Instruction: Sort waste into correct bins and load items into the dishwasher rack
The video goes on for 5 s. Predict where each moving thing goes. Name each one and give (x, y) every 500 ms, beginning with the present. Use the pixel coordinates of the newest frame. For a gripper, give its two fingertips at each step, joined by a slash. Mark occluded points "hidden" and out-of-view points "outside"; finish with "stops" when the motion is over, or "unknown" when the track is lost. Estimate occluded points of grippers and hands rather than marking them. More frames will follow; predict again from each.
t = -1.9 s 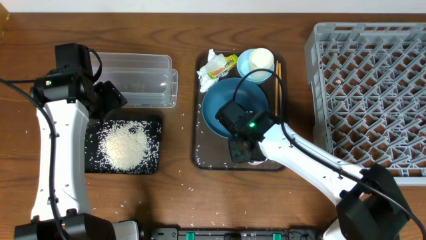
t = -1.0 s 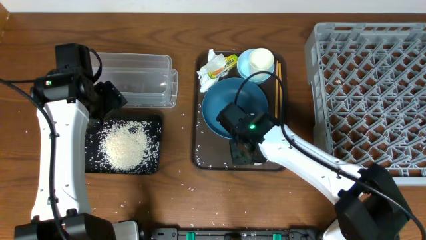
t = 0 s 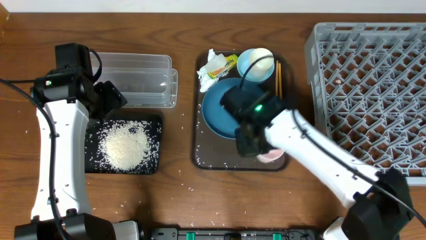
pink cup: (270, 149) (326, 89) (389, 75) (422, 53) (417, 58) (416, 66) (408, 70) (406, 72) (403, 76) (392, 74) (392, 74)
right gripper: (252, 148)/(258, 147) (310, 87)/(315, 85) (386, 71)/(390, 75) (419, 56)/(423, 55) (412, 63)/(417, 62) (413, 69)/(418, 68) (408, 73)/(412, 72) (407, 77)/(412, 74) (412, 89)/(417, 79) outside outside

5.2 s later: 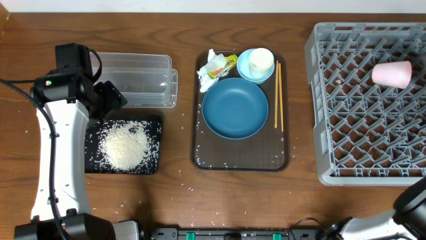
pink cup: (392, 74) (392, 74) (392, 74) (392, 74) (392, 74) (392, 74) (395, 75) (397, 69) (398, 63) (405, 71) (406, 86)
right gripper: outside outside (407, 55)/(414, 60) (411, 44)/(417, 51) (406, 54)/(414, 63) (389, 65)/(401, 77) (387, 64)/(395, 71) (394, 60)/(400, 66) (400, 57)/(404, 62) (410, 71)/(413, 77) outside

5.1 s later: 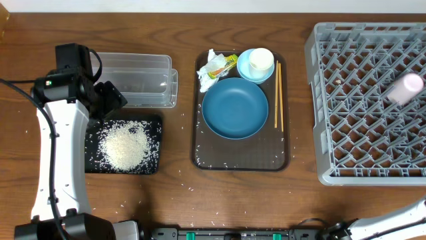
dark blue plate: (235, 108) (235, 108) (235, 108) (235, 108) (235, 108) (235, 108) (250, 86) (306, 69) (365, 76) (374, 71) (362, 50)
right gripper: outside outside (277, 59)/(280, 71) (204, 109)/(216, 105) (197, 128)/(210, 122) (199, 128)/(207, 123) (219, 98)/(225, 95) (282, 69)/(286, 69) (351, 66)/(355, 69) (368, 61)/(371, 64) (359, 42)/(363, 45)

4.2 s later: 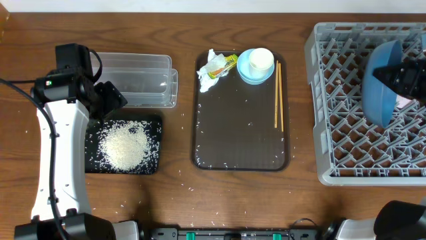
dark blue plate: (382, 83) (369, 62) (357, 41) (344, 20) (359, 30) (363, 32) (363, 32) (363, 32) (363, 32) (362, 32) (371, 40)
right gripper: (373, 72)/(377, 75) (364, 53)/(368, 56) (355, 35)/(359, 38) (347, 16)/(350, 19) (374, 23)/(378, 29) (411, 30)/(416, 42) outside (331, 25)/(337, 37) (331, 32)/(342, 38) (336, 35)/(345, 40) (351, 41)/(358, 45)

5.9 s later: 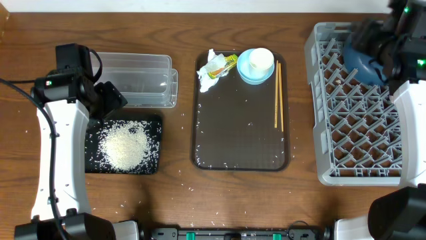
white cup: (261, 63) (261, 63) hidden hidden (261, 63) (260, 64) (259, 66) (272, 55) (290, 41) (370, 67) (377, 87)
right gripper: (351, 33)/(357, 47) (274, 52)/(281, 65) (244, 75)/(262, 75) (241, 57)/(260, 57) (239, 54)/(256, 54) (240, 61)/(256, 61) (244, 64)/(252, 64) (256, 54)/(263, 54) (270, 41)/(277, 41) (361, 59)/(366, 61) (378, 81)/(382, 84)

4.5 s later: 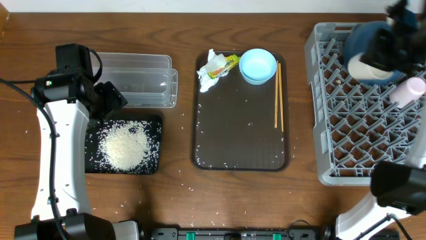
white cup: (370, 67) (377, 87) (361, 93) (362, 97) (369, 101) (376, 104) (377, 107) (380, 122) (380, 125) stops
right gripper: (361, 59)/(366, 61) (378, 81)/(382, 84) (365, 90)/(368, 94) (367, 94)/(371, 98) (373, 102)/(377, 104) (379, 111)/(383, 110) (384, 120)/(390, 113) (396, 116)/(403, 109) (352, 103)/(357, 105) (300, 92)/(306, 101) (277, 96)/(289, 99)

